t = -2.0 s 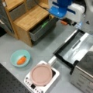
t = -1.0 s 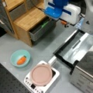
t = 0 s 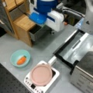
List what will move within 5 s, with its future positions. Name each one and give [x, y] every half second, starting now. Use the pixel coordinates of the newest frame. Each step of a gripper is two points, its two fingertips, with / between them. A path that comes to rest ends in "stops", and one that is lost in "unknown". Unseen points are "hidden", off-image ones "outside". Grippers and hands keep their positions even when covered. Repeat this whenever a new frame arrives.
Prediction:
gripper: [40, 26]/[51, 33] [33, 32]/[43, 39] [28, 34]/[37, 42] [22, 33]/[32, 40] [22, 34]/[32, 42] [21, 39]/[30, 46] [19, 41]/[27, 48] [18, 43]/[27, 51] [17, 46]/[26, 53] [16, 46]/[25, 53] [16, 46]/[25, 53]

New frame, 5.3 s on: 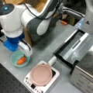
gripper: [17, 47]/[25, 54] [17, 49]/[25, 56] [17, 51]/[25, 58] [17, 51]/[24, 58] [16, 52]/[24, 59] [17, 53]/[24, 60] [16, 55]/[24, 62] [17, 56]/[24, 63] stops

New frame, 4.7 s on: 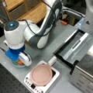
orange toy carrot: [22, 61] [21, 60] [21, 61] [20, 60] [20, 58] [19, 56] [20, 56] [23, 59] [29, 63] [35, 66] [39, 69]
gripper: [16, 56]/[24, 63] [17, 57]/[24, 63] [18, 60]/[21, 63] [18, 60]/[21, 63] [17, 56]/[21, 59] [17, 54]/[20, 57] [17, 55]/[21, 58] [20, 58]/[24, 61] [26, 61]/[30, 65] [33, 65]/[37, 68] [37, 68]/[41, 71]

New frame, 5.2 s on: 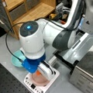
orange toy carrot: [41, 70] [40, 72] [40, 73] [39, 73] [39, 74] [39, 74] [39, 74] [41, 76] [41, 75] [38, 70] [39, 69]
gripper: [38, 69]/[42, 72] [38, 70]/[41, 73] [37, 71]/[41, 75] [37, 72]/[41, 75] [37, 72]/[40, 75] [36, 72]/[40, 76] [36, 72]/[40, 76] [37, 72]/[40, 76] [35, 70]/[42, 78] [34, 69]/[43, 79] [34, 68]/[43, 78]

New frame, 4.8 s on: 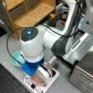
gripper: [34, 69]/[43, 78] [34, 65]/[43, 74] [33, 61]/[43, 71] [29, 56]/[39, 64] [23, 52]/[33, 59] [18, 48]/[29, 54] [13, 46]/[24, 50] [11, 44]/[21, 49] [11, 46]/[21, 51] [11, 48]/[20, 53] [10, 48]/[20, 53]

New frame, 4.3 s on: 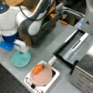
gripper: [11, 48]/[21, 53] [10, 48]/[20, 53] [10, 49]/[19, 54] [10, 50]/[19, 56] [11, 51]/[20, 56] [11, 52]/[20, 57] [11, 53]/[20, 58] [12, 53]/[20, 59] [12, 54]/[20, 59] [13, 54]/[20, 59] [16, 56]/[17, 57]

